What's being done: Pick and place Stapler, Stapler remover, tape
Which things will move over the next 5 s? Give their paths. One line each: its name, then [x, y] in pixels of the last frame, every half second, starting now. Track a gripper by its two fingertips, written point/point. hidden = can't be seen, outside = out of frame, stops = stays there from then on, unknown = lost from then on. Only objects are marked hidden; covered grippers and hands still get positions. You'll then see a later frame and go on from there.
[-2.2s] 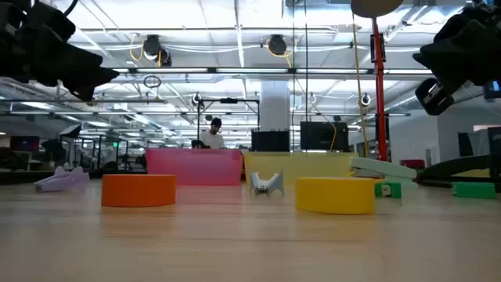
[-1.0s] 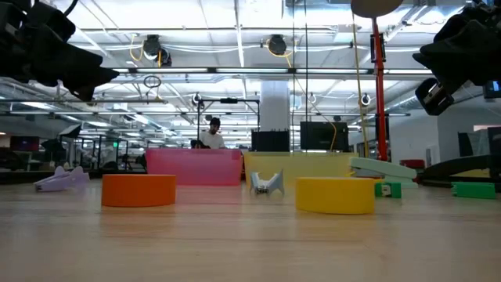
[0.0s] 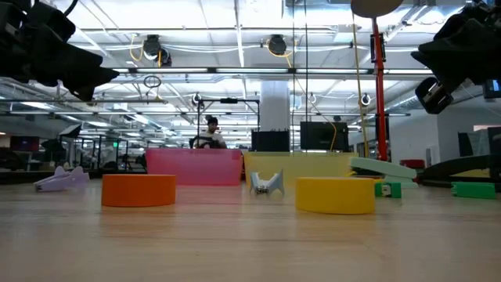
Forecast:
black stapler: [465, 172] [465, 172] [465, 172] [465, 172] [465, 172] [465, 172] [465, 172] [465, 172] [465, 172] [457, 164] [385, 125]
robot's left gripper: [117, 75]/[102, 62] [117, 75]/[102, 62] [118, 73]/[104, 61] [120, 71]/[107, 58] [122, 64]/[110, 51] [122, 58]/[111, 43] [122, 55]/[111, 39] [122, 55]/[111, 39] [122, 54]/[111, 38] [120, 27]/[107, 5] [117, 13]/outside
robot's right gripper: [415, 50]/[413, 54] [392, 27]/[391, 31] [385, 14]/[384, 17] [382, 46]/[383, 46] [428, 105]/[432, 104] [439, 127]/[459, 122] [445, 145]/[470, 138] [457, 169]/[486, 159] [474, 186]/[499, 179] [466, 172]/[478, 169] [386, 133]/[395, 138]

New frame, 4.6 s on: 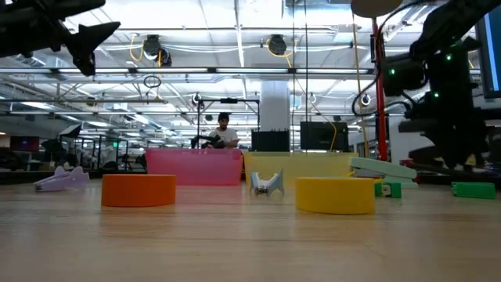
black stapler: [456, 161] [368, 116] [290, 62] [277, 74] [265, 85] [268, 89] [275, 90] [282, 91] stops
robot's left gripper: [118, 20]/outside [119, 19]/outside [142, 44]/[140, 24] [193, 24]/[196, 4] [226, 19]/[233, 6] [248, 36]/[256, 33] [264, 56]/[271, 57] [264, 66]/[272, 65] [263, 87]/[270, 89] [265, 78]/[272, 78] [265, 81]/[270, 79]
robot's right gripper: [456, 166]/[468, 163] [357, 113]/[364, 120] [284, 63]/[287, 75] [246, 52]/[247, 66] [264, 93]/[268, 99] [281, 98]/[281, 97] [294, 106]/[292, 103] stops

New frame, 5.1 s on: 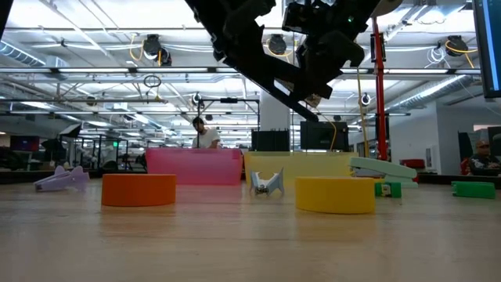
black stapler: [282, 88] [221, 66] [160, 45] [112, 27] hidden hidden hidden hidden hidden hidden hidden
robot's left gripper: [263, 81]/[269, 79] [245, 87]/[249, 86] [185, 56]/[188, 51] outside outside outside outside outside outside outside outside
robot's right gripper: [293, 102]/[291, 100] [294, 102]/[291, 99] [296, 94]/[294, 88] [279, 79]/[282, 73] [276, 76]/[282, 74] [276, 76]/[282, 74] [276, 76]/[282, 74] [276, 76]/[283, 74] [276, 76]/[282, 74] [276, 76]/[282, 74] [308, 101]/[312, 96]

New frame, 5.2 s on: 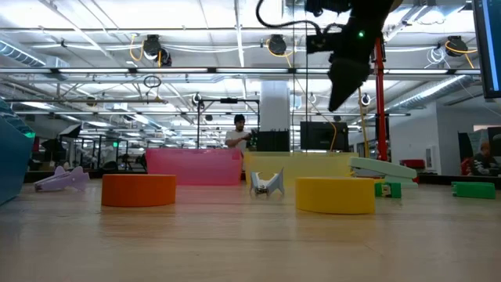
mint green stapler: [383, 172] [383, 172] [383, 172] [383, 172] [383, 172] [383, 172] [383, 172] [382, 170] [375, 151] [353, 99] [300, 57]
robot's right gripper: [332, 112]/[333, 106] [365, 121]/[362, 112] [371, 125]/[363, 118] [378, 129]/[371, 126] [398, 148]/[384, 144] [394, 166]/[381, 158] [404, 185]/[392, 175] [407, 186]/[403, 181] [401, 163]/[399, 160] [371, 113]/[371, 113] [316, 76]/[317, 81]

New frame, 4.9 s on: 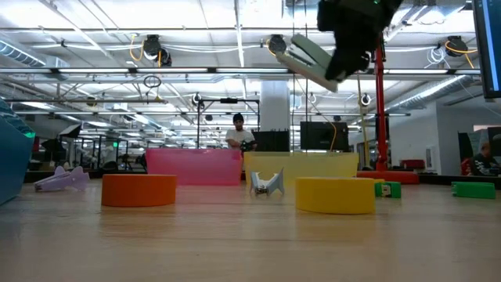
mint green stapler: [309, 63] [266, 30] [235, 5] [227, 1] [239, 17] [238, 45] [240, 64] [241, 73] [242, 94] [241, 99] [237, 96]
robot's left gripper: outside outside outside outside outside outside outside [231, 10]/outside [228, 23]/[232, 10] [210, 41]/[215, 29] [210, 40]/[215, 27]
robot's right gripper: [324, 80]/[326, 85] [268, 47]/[271, 57] outside/[230, 13] outside [236, 36]/[242, 44] [252, 72]/[254, 72] [264, 92]/[260, 90] [271, 95]/[267, 93] [273, 121]/[268, 118] [270, 123]/[264, 119] [266, 120]/[260, 117]

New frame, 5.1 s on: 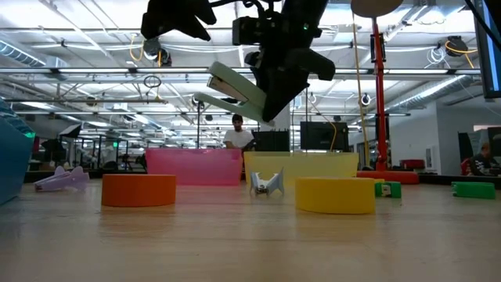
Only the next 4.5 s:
robot's left gripper: [209, 40]/[215, 26] [217, 48]/[227, 20] [220, 73]/[231, 55] [219, 76]/[230, 62] [224, 73]/[234, 57] [223, 73]/[234, 57] [226, 80]/[237, 62] [225, 80]/[236, 62] [215, 86]/[224, 76] [221, 81]/[229, 73]
robot's right gripper: [265, 120]/[259, 116] [264, 120]/[258, 116] [264, 120]/[258, 117] [264, 122]/[258, 119] [261, 121]/[255, 118] [259, 120]/[254, 118] [262, 131]/[257, 128] [262, 131]/[257, 127] [261, 121]/[256, 118] [259, 119]/[254, 117]

